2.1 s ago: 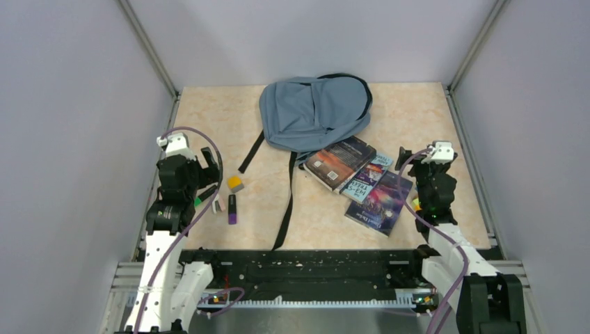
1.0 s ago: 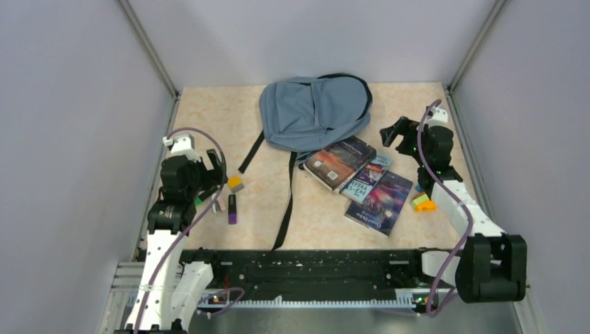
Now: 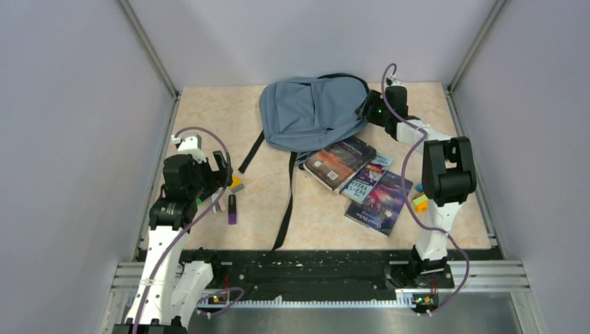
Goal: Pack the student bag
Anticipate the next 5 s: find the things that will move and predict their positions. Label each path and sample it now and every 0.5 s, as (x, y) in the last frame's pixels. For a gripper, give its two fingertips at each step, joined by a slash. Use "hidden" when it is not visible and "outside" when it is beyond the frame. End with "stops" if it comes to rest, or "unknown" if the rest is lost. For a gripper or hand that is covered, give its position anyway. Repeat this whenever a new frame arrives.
blue-grey backpack: (314, 113) (318, 113) (323, 122) (327, 120) (320, 88) (308, 72) (308, 113) (327, 146) (329, 149) (328, 149) (326, 159)
robot's left gripper: (204, 173)/(230, 169) (206, 173)/(232, 169) (213, 164)/(238, 161) (230, 124)/(255, 125) (227, 130)/(252, 130) (221, 131)/(248, 130) (223, 132)/(249, 131) (228, 133)/(253, 133) (234, 135)/(258, 136) (237, 136)/(262, 138) (263, 146)/(285, 150)
robot's right gripper: (355, 112)/(366, 117) (358, 113)/(358, 113) (357, 117)/(358, 117) (358, 114)/(359, 114) (336, 52)/(337, 51) (306, 17)/(306, 17) (334, 103)/(335, 103) (359, 140)/(388, 141) (384, 139)/(412, 143) (388, 143)/(389, 143) (376, 169)/(379, 170)

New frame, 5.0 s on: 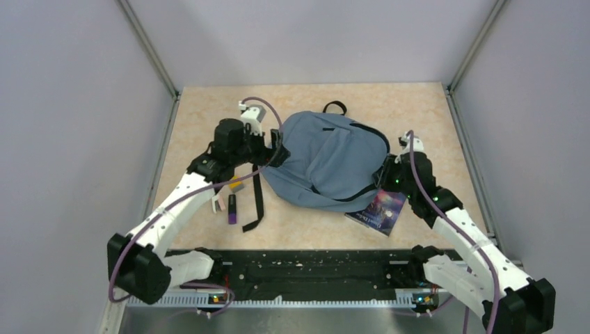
blue-grey backpack: (326, 160) (324, 161) (324, 161) (326, 159) (337, 146) (334, 150) (331, 159) stops
robot's left gripper: (267, 149)/(289, 153) (294, 150)/(316, 153) (309, 148)/(330, 151) (326, 156)/(326, 156) (329, 129)/(329, 129) (329, 136)/(329, 136) (327, 141)/(327, 141) stops
robot's right gripper: (374, 174)/(379, 174) (378, 150)/(404, 154) (373, 147)/(396, 151) (384, 158)/(385, 158) (390, 110)/(412, 113) (380, 111)/(406, 107) (320, 176)/(334, 161) (318, 189)/(329, 175) (316, 189)/(325, 180) (323, 184)/(324, 183) (335, 176)/(335, 176)

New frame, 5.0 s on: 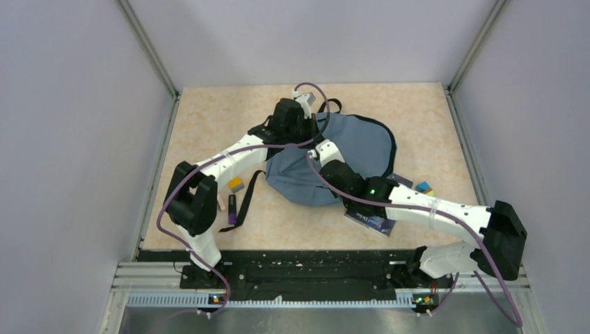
robot's left gripper: (325, 142)/(325, 142) (324, 141)/(324, 141) (323, 140)/(323, 140) (317, 141)/(317, 141) (316, 142)/(316, 142) (317, 142)/(317, 142) (317, 142)/(317, 142) (317, 142)/(317, 142) (318, 142)/(318, 142) (319, 149)/(319, 149) (320, 154)/(320, 154)
robot's right gripper: (335, 176)/(335, 176) (346, 171)/(346, 171) (356, 168)/(356, 167) (364, 163)/(365, 163) (357, 168)/(368, 165) (346, 169)/(360, 164) (338, 171)/(348, 164) (345, 169)/(347, 168) (371, 152)/(371, 152) (376, 145)/(376, 145) (385, 131)/(385, 131)

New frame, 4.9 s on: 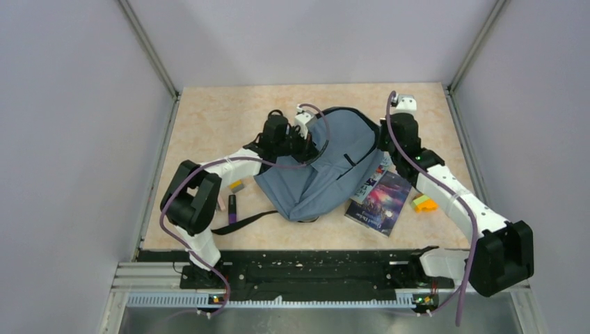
blue-grey backpack: (320, 164) (323, 165) (323, 166) (322, 166) (322, 166) (321, 167) (319, 170) (318, 174) (321, 175) (326, 174) (326, 175)
robot's left gripper: (320, 153)/(320, 153) (317, 144)/(333, 161) (359, 144)/(375, 165) (363, 142)/(379, 159) (368, 148)/(379, 161) (372, 158)/(372, 158) (363, 169)/(363, 169) (358, 185)/(358, 185) (350, 196)/(351, 201) (361, 165)/(372, 182) (369, 177)/(377, 187)
robot's right gripper: (384, 133)/(384, 133) (384, 129)/(385, 129) (383, 133)/(384, 133) (384, 136)/(385, 136) (384, 136)/(385, 136) (388, 139)/(388, 139) (385, 141)/(385, 141) (388, 142)/(388, 142) (389, 143)/(389, 143) (395, 139)/(395, 139) (395, 139)/(396, 139)

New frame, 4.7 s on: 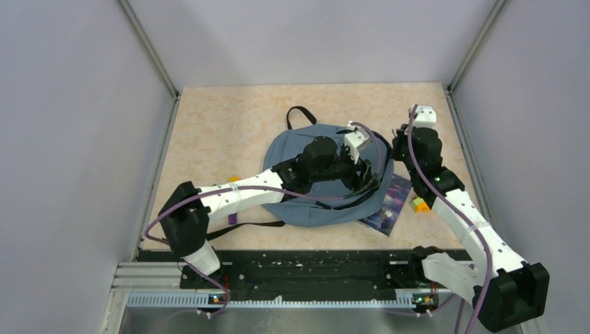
blue-grey backpack: (326, 174) (326, 175) (326, 175) (324, 176) (318, 177) (311, 179) (306, 180) (306, 180) (305, 180) (302, 180) (301, 185)
robot's left gripper: (369, 168)/(381, 182) (365, 181)/(374, 192) (368, 186)/(374, 193) (369, 191)/(369, 191) (354, 198)/(354, 198) (330, 194)/(330, 194) (312, 192)/(312, 192) (310, 190)/(310, 190) (310, 190)/(310, 190) (316, 201)/(316, 201) (317, 203)/(317, 203)
robot's right gripper: (395, 139)/(396, 139) (395, 139)/(395, 139) (395, 139)/(395, 139) (395, 140)/(396, 140) (389, 145)/(389, 145) (375, 143)/(375, 143) (375, 134)/(375, 134) (360, 139)/(375, 140) (361, 151)/(365, 151) (357, 142)/(358, 142) (352, 129)/(352, 129)

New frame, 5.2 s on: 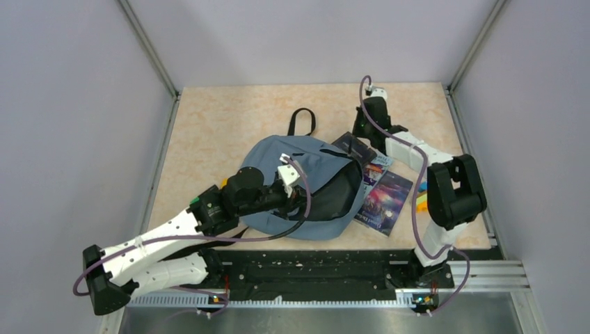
blue-grey backpack: (301, 187) (294, 183) (292, 182) (292, 182) (295, 183) (296, 183) (297, 183) (295, 179) (291, 172) (287, 165) (282, 157)
robot's left gripper: (312, 196)/(312, 196) (295, 187)/(295, 187) (291, 183)/(291, 183) (289, 179)/(306, 187) (308, 161)/(328, 174) (316, 172)/(316, 172) (316, 170)/(316, 170) (305, 158)/(305, 158) (270, 136)/(270, 136) (256, 126)/(256, 126) (251, 113)/(251, 113)
robot's right gripper: (354, 127)/(355, 127) (351, 135)/(365, 134) (332, 166)/(345, 151) (328, 156)/(328, 156) (326, 156)/(326, 156) (336, 149)/(350, 138) (347, 176)/(361, 174) (357, 179)/(358, 179) (364, 176)/(365, 176) (363, 172)/(363, 172) (347, 164)/(368, 161)

